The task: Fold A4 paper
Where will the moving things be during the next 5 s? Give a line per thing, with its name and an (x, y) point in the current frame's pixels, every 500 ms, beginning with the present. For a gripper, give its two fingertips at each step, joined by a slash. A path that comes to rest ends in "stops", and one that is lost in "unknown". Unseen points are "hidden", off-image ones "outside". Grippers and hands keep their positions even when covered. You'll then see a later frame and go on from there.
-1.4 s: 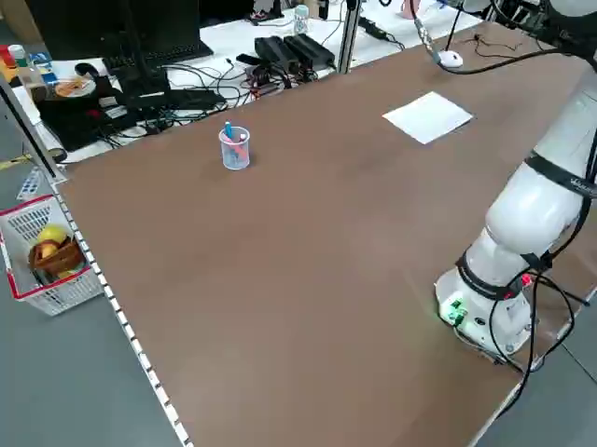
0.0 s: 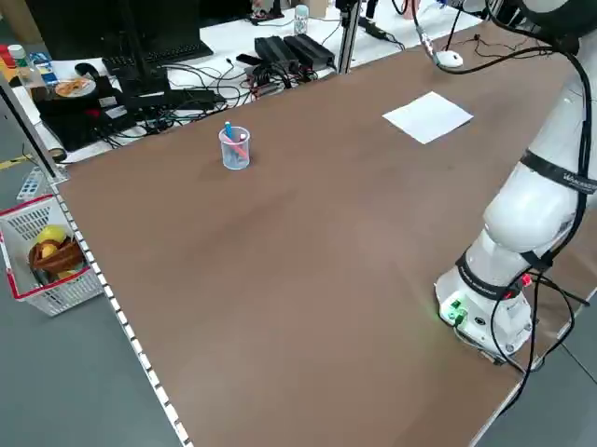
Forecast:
left gripper: (344, 18)/(369, 19) (356, 33)/(373, 34) (367, 48)/(377, 49) (377, 63)/(381, 64) (383, 79)/(386, 80) (389, 95)/(392, 96) (393, 108)/(396, 109) (395, 116)/(397, 117) (396, 119)/(399, 120) stops
right gripper: outside outside outside outside outside outside (469, 69)/(471, 71) (467, 85)/(470, 87) (465, 89)/(468, 91) (464, 93)/(466, 95) (457, 99)/(460, 101)

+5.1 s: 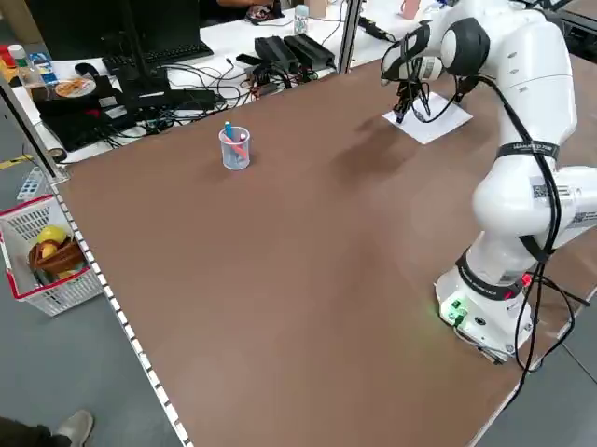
right gripper: (456, 101)/(459, 102) (455, 100)/(458, 102) (454, 99)/(457, 101) (453, 97)/(456, 99) (453, 94)/(456, 96) (453, 92)/(456, 94) (454, 90)/(457, 92) (454, 88)/(457, 90) (453, 85)/(456, 87) (450, 84)/(452, 86) (445, 85)/(448, 87)

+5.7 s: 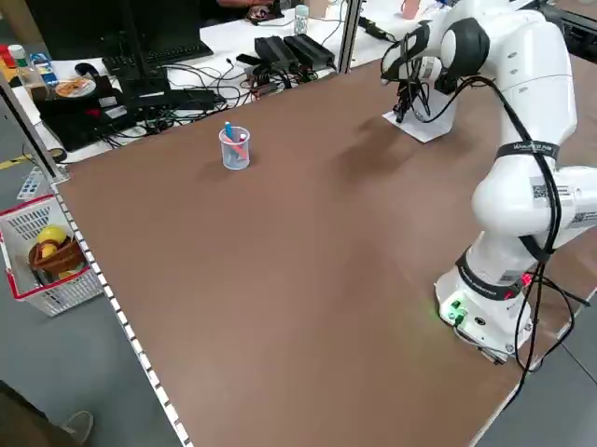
white A4 paper sheet: (424, 115) (422, 116) (420, 118) (418, 120) stops
left gripper: (397, 122)/(400, 123) (394, 122)/(397, 123) (391, 122)/(394, 123) (388, 121)/(390, 122) (381, 115)/(384, 116) (372, 109)/(376, 110) (352, 95)/(356, 96) (342, 90)/(345, 91) (334, 88)/(337, 89) (316, 82)/(322, 83) (299, 73)/(308, 75)
right gripper: (437, 91)/(440, 93) (436, 99)/(439, 100) (435, 106)/(438, 108) (433, 113)/(435, 115) (428, 117)/(431, 119) (428, 120)/(432, 121) (427, 116)/(430, 118) (432, 120)/(436, 122) (439, 126)/(443, 128) (437, 125)/(441, 127) (433, 122)/(436, 124)

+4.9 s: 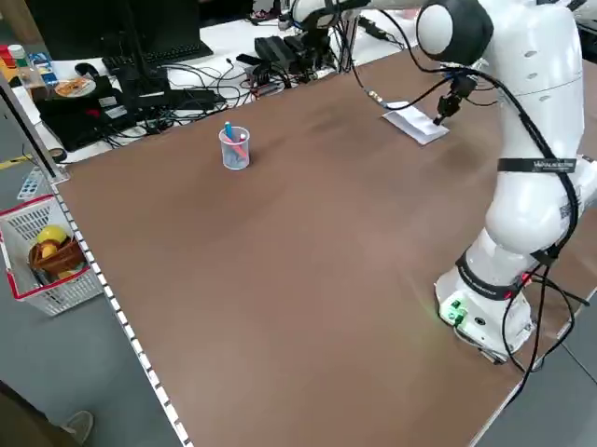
left gripper: (300, 76)/(308, 78) (292, 60)/(309, 62) (283, 43)/(310, 46) outside outside outside outside outside outside outside outside
right gripper: (434, 123)/(437, 125) (429, 121)/(432, 122) (424, 118)/(427, 120) (419, 115)/(423, 117) (415, 112)/(418, 114) (410, 108)/(413, 110) (414, 92)/(417, 93) (424, 66)/(427, 68) outside outside outside

